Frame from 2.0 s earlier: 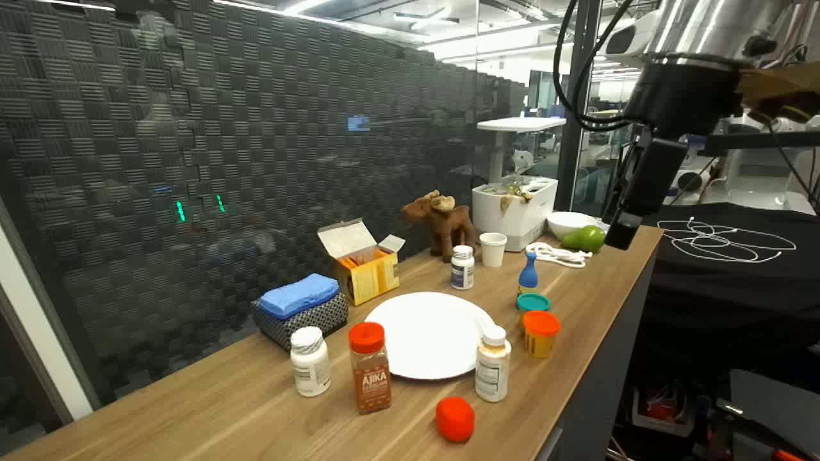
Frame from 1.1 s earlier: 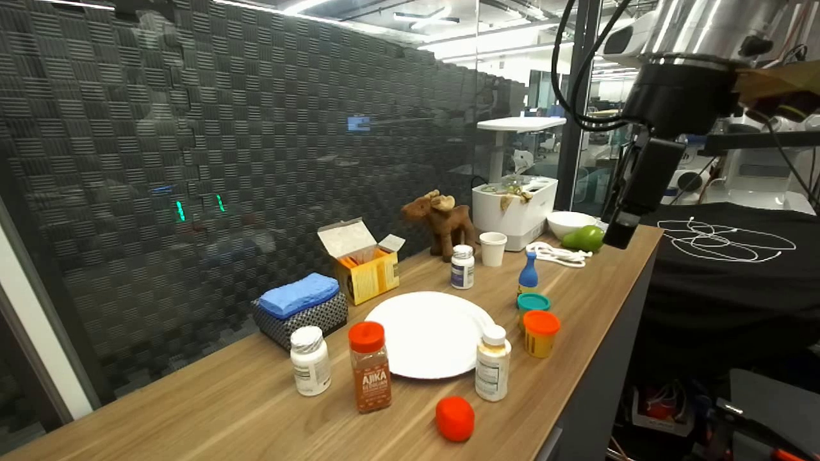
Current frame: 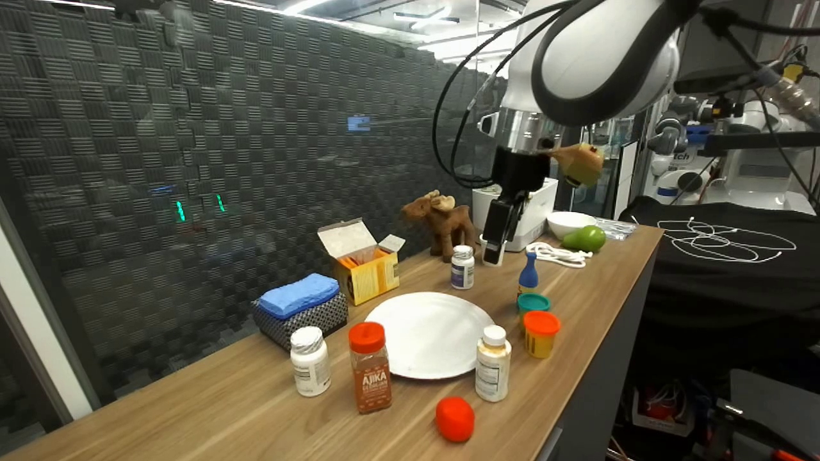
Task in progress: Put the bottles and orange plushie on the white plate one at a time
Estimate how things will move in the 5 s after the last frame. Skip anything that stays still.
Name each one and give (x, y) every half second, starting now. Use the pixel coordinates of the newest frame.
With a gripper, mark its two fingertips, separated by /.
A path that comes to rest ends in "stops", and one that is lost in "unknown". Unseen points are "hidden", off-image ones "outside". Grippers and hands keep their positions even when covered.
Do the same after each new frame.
white pill bottle with purple label: (463, 268) (463, 268) (463, 268) (463, 268) (463, 267) (459, 253) (447, 256) (429, 279) (411, 301) (402, 308) (402, 307)
gripper: (506, 241)/(492, 262) (480, 236)/(464, 259) (474, 239)/(458, 262) (474, 238)/(459, 258) (471, 249)/(463, 260) (471, 240)/(463, 251) (440, 228)/(432, 241) (415, 273)/(409, 289) (407, 281)/(401, 296) (408, 282)/(401, 298) (409, 270)/(396, 297)

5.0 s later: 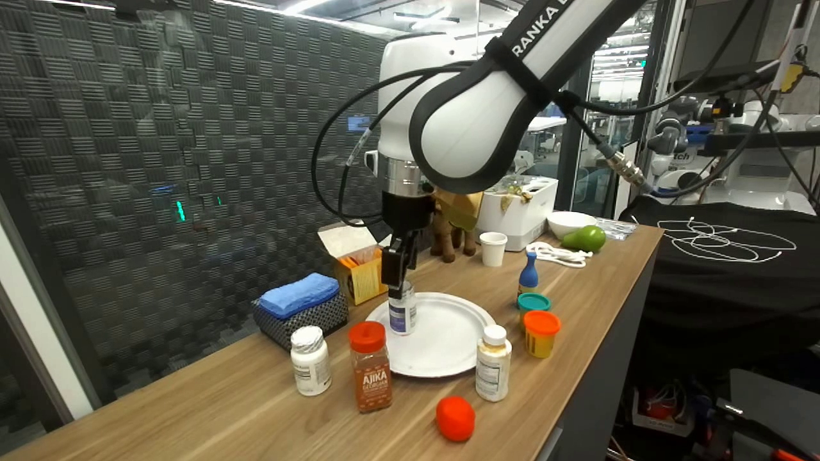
white pill bottle with wide cap: (310, 361) (310, 361) (310, 361) (310, 361) (310, 361) (310, 361) (310, 361) (309, 357) (310, 328) (344, 234) (383, 232)
gripper: (409, 270)/(396, 297) (398, 218)/(380, 247) (367, 244)/(348, 280) (337, 300)/(315, 349) (323, 316)/(301, 367) (316, 311)/(293, 358) (318, 313)/(296, 358) (310, 323)/(297, 350) (305, 298)/(294, 318) (341, 198)/(331, 212) (403, 200)/(393, 212)

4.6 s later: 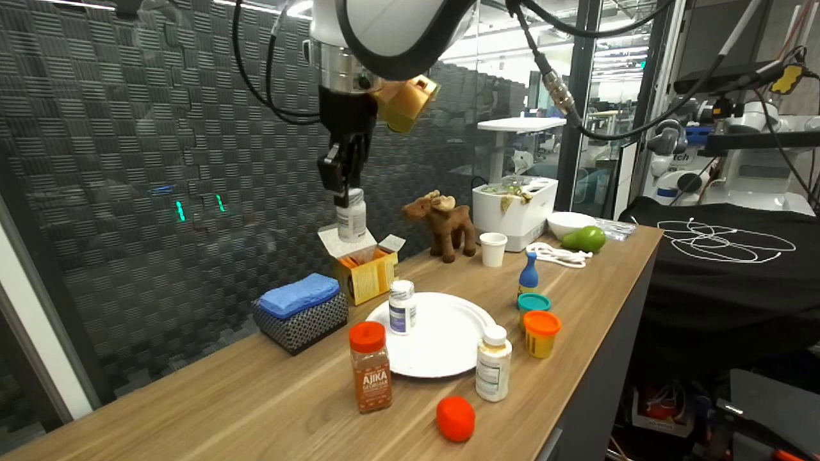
white pill bottle with wide cap: (351, 215) (391, 236) (430, 257) (426, 282) (424, 291) (426, 296) stops
gripper: (354, 190)/(344, 204) (410, 206)/(401, 219) (432, 236)/(423, 249) (428, 261)/(417, 273) (428, 269)/(418, 281) (428, 272)/(419, 285) (428, 272)/(419, 285) (426, 277)/(418, 292) (423, 277)/(416, 293) (429, 255)/(412, 283) (454, 233)/(429, 258)

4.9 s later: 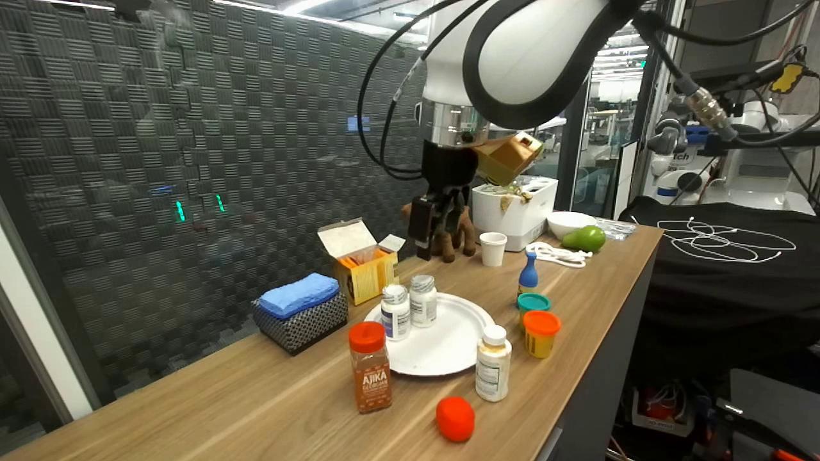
pale yellow supplement bottle: (492, 364) (492, 364) (492, 364) (492, 364) (492, 364) (490, 355) (485, 344) (474, 327) (463, 310) (454, 295) (450, 295)
gripper: (450, 234)/(425, 258) (490, 245)/(465, 271) (514, 278)/(487, 305) (521, 304)/(499, 339) (505, 316)/(490, 351) (497, 335)/(491, 349) (494, 312)/(488, 324) (496, 283)/(489, 293) (469, 288)/(462, 298) (459, 277)/(452, 287) (456, 278)/(449, 287)

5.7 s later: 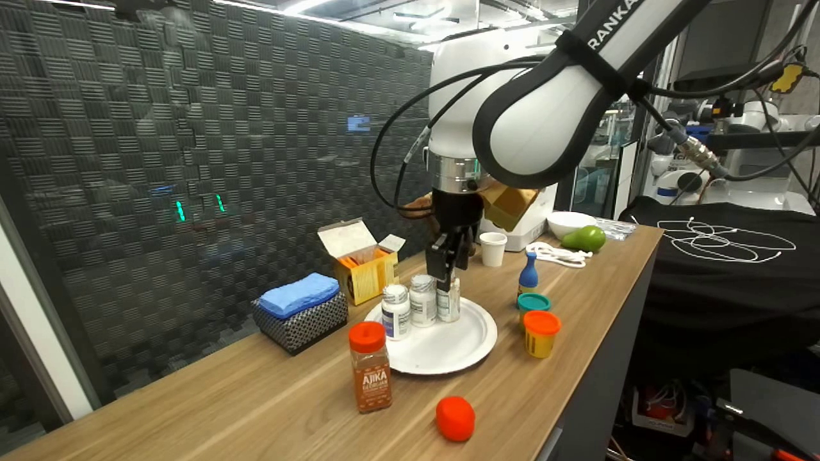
gripper: (460, 269)/(444, 289) (452, 227)/(425, 253) (430, 219)/(398, 249) (498, 236)/(467, 268) (565, 270)/(522, 294) (575, 281)/(530, 303) (572, 286)/(526, 307) (579, 299)/(528, 319) (570, 320)/(518, 335) (558, 329)/(516, 338) (565, 346)/(536, 351)

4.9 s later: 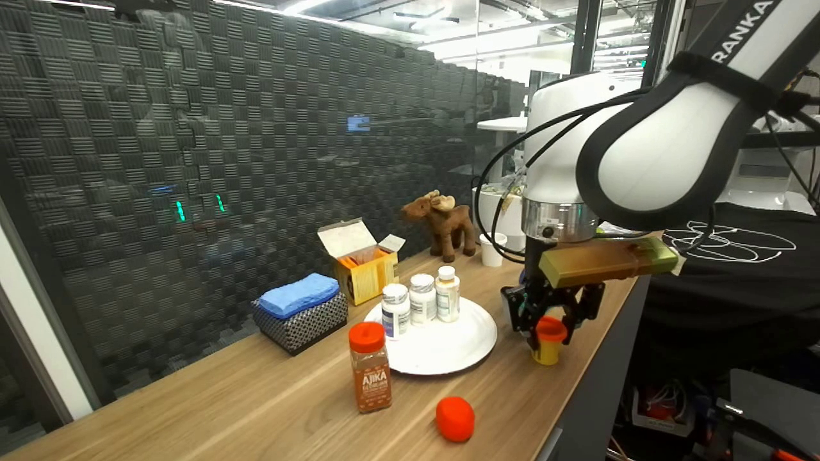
yellow tub with orange lid: (548, 341) (550, 337) (504, 328) (437, 336) (404, 337) stops
gripper: (562, 344)/(533, 349) (565, 340)/(535, 348) (514, 328)/(486, 339) (448, 334)/(422, 348) (417, 336)/(392, 350) (417, 334)/(390, 348) (436, 314)/(387, 336) (460, 298)/(410, 315) (503, 279)/(451, 292) (559, 300)/(506, 309) (564, 304)/(511, 306)

